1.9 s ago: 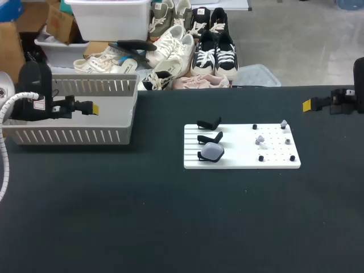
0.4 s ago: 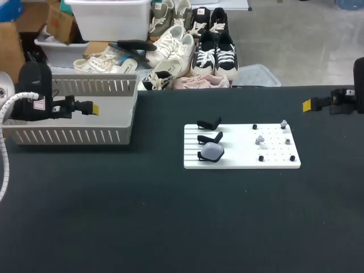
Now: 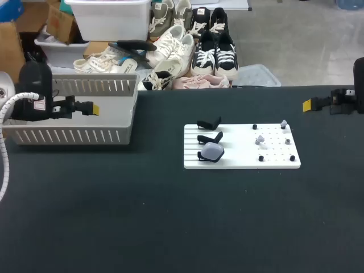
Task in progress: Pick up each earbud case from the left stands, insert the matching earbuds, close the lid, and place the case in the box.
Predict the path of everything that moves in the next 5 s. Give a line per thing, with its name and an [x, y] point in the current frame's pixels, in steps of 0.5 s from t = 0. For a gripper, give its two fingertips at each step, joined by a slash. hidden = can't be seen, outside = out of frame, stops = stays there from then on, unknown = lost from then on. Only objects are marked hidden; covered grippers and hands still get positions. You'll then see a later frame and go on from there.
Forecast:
robot's left gripper: [71, 115]/[97, 112] [92, 101]/[115, 109] [117, 94]/[132, 113] [141, 106]/[148, 130] [164, 118]/[166, 143] [178, 125]/[178, 150] [187, 133]/[187, 157] [194, 137]/[194, 157] [199, 141]/[199, 156] [201, 142]/[201, 159] [205, 144]/[205, 159]

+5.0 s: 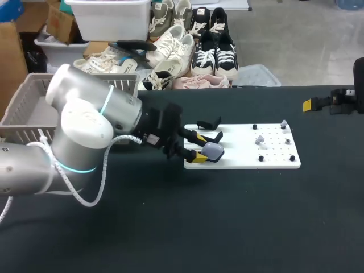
lavender earbud case: [212, 151] [212, 151] [212, 150] [212, 148] [212, 147] [217, 138] [221, 138] [222, 139] [226, 141] [231, 145] [231, 147]
robot's left gripper: [205, 144]/[205, 159] [208, 146]/[208, 158] [209, 147]/[210, 158] [210, 150]/[210, 156] [209, 145]/[209, 152] [215, 135]/[215, 143] [221, 137]/[221, 145] [221, 137]/[221, 146] [222, 138]/[222, 147] [231, 144]/[231, 153] [231, 143]/[230, 152]
robot's right gripper: [305, 108]/[330, 110] [305, 108]/[330, 110] [305, 108]/[330, 110] [305, 108]/[330, 110] [305, 108]/[330, 110] [305, 108]/[330, 110] [305, 108]/[330, 110] [305, 108]/[330, 110] [305, 108]/[330, 110] [304, 111]/[328, 111] [291, 119]/[315, 113]

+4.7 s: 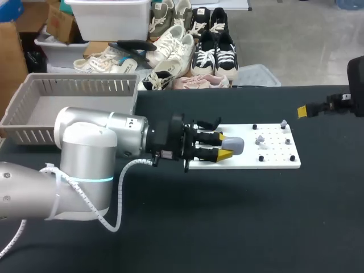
robot's right gripper: [300, 113]/[324, 110] [283, 125]/[306, 117] [265, 141]/[287, 129] [256, 150]/[278, 136] [254, 152]/[276, 139] [253, 153]/[275, 140] [240, 168]/[262, 151] [235, 163]/[259, 150] [234, 158]/[259, 147] [234, 156]/[259, 145] [231, 154]/[258, 143]

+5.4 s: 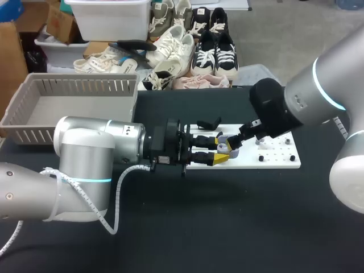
robot's right gripper: [230, 147]/[256, 136] [245, 134]/[272, 121] [270, 130]/[301, 116] [269, 127]/[301, 110] [271, 123]/[301, 109] [280, 122]/[299, 114] [278, 123]/[295, 115] [279, 124]/[291, 118] [279, 126]/[290, 120] stops

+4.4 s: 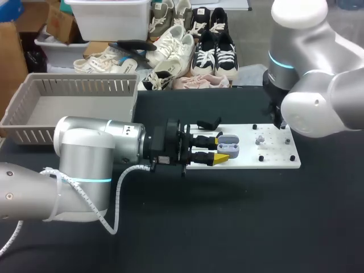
lavender earbud: [284, 123] hidden hidden hidden hidden hidden hidden hidden hidden hidden [262, 138]
robot's right gripper: [280, 125]/[290, 121] [281, 126]/[290, 121] [282, 126]/[290, 123] [284, 127]/[288, 125] [284, 126]/[289, 124] [283, 120]/[288, 118] [284, 127]/[289, 125] [279, 149]/[284, 146] [286, 162]/[292, 159] [281, 159]/[287, 156] [253, 144]/[260, 142]

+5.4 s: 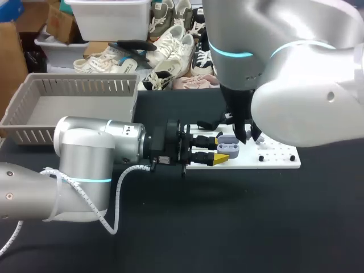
lavender earbud: [249, 135] [254, 138] [249, 141] [243, 142] [236, 139] [231, 138] [231, 140] [231, 141] [232, 143] [232, 145] [232, 147]
robot's right gripper: [247, 140]/[253, 138] [253, 142]/[259, 141] [244, 147]/[251, 147] [243, 146]/[250, 147] [235, 143]/[242, 143] [229, 141]/[236, 141] [230, 143]/[236, 143] [230, 144]/[236, 144] [231, 145]/[237, 145] [231, 146]/[238, 146] [231, 148]/[238, 149]

